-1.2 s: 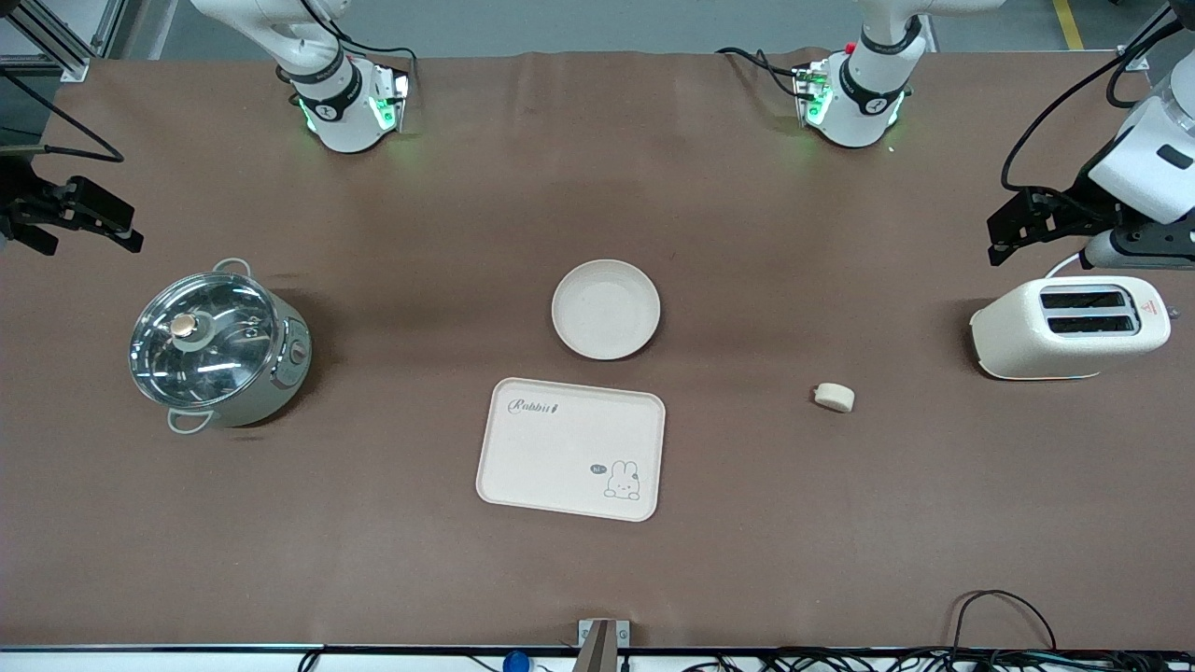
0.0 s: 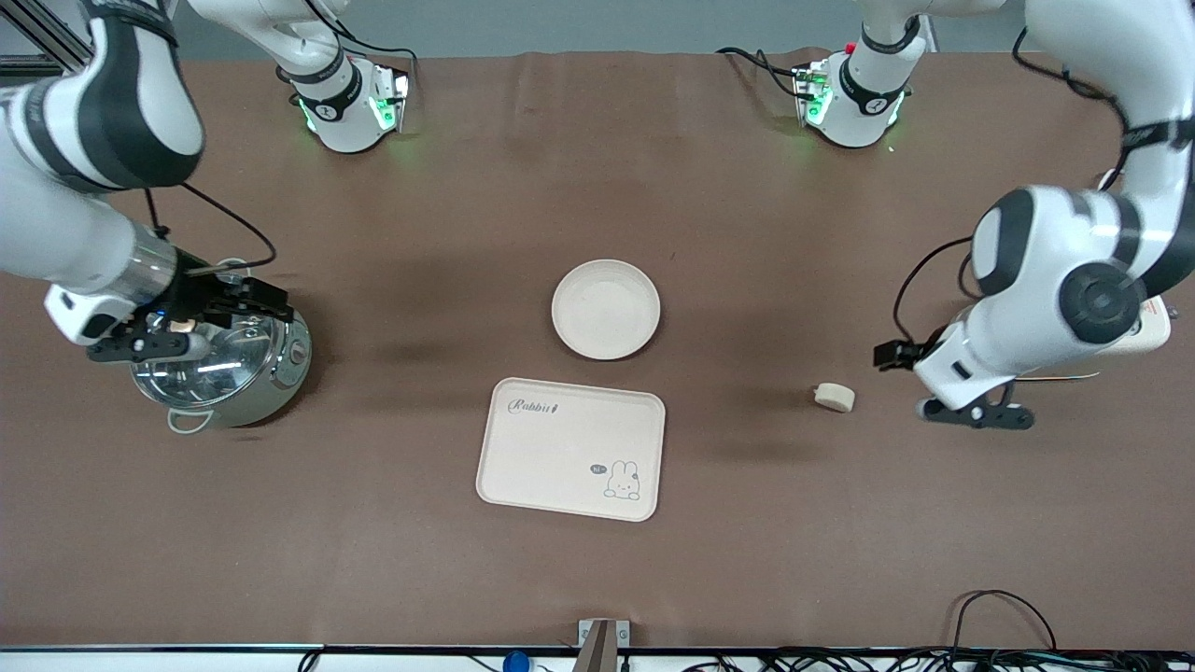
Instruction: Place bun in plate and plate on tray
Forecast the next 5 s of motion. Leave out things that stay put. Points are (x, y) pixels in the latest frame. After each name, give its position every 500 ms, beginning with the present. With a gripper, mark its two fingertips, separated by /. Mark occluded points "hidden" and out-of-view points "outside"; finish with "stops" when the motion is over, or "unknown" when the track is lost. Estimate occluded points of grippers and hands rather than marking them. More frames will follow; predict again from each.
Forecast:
small white bun: (835, 396) hidden hidden hidden hidden hidden hidden hidden hidden (625, 323) (625, 386)
round cream plate: (605, 308) (605, 308) (605, 308) (605, 308) (605, 308) (605, 308) (605, 308) (605, 308) (604, 315) (599, 343) (590, 395)
robot's left gripper: (884, 365)/(945, 371) (826, 394)/(877, 401) (816, 397)/(862, 404) (821, 400)/(835, 402) (759, 369)/(764, 369) (667, 333)/(672, 332) (610, 332)/(628, 325) (599, 340)/(644, 323) (597, 340)/(641, 322) (688, 385)/(742, 376) (834, 400)/(899, 399)
robot's right gripper: (232, 322)/(289, 317) (331, 325)/(382, 322) (417, 321)/(462, 320) (502, 301)/(545, 303) (527, 294)/(569, 294) (548, 301)/(574, 302) (562, 308)/(566, 308) (562, 308)/(566, 308) (562, 308)/(566, 308) (547, 330)/(550, 331) (533, 385)/(536, 386)

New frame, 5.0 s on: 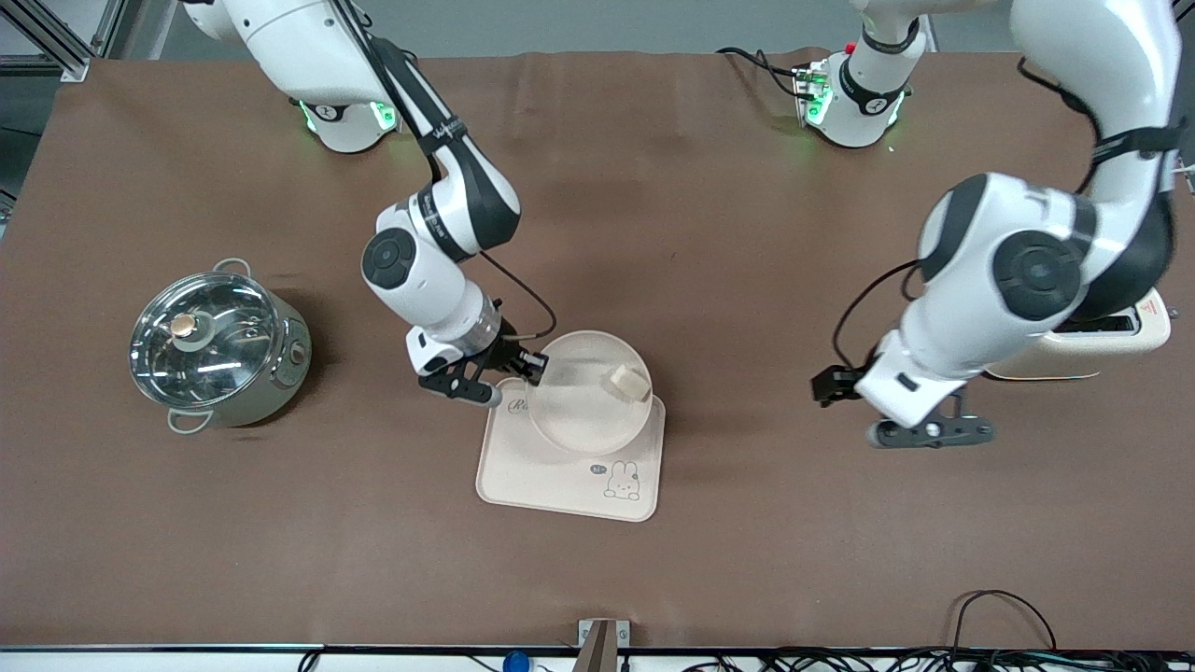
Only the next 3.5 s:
small white bun: (625, 383) (619, 428) (614, 436) stops
round cream plate: (590, 392) (585, 441) (581, 451) stops
robot's left gripper: (826, 401)/(890, 398) (909, 359)/(982, 361) (991, 291)/(1073, 293) (985, 276)/(1064, 277) (983, 278)/(1063, 280) (993, 280)/(1074, 282) (994, 279)/(1073, 276) (1006, 285)/(1086, 280)
robot's right gripper: (534, 381)/(537, 382) (532, 428)/(535, 429) (531, 437)/(534, 438) (528, 437)/(531, 438) (504, 433)/(535, 444) (414, 405)/(462, 416) (204, 315)/(266, 319) (76, 239)/(149, 244)

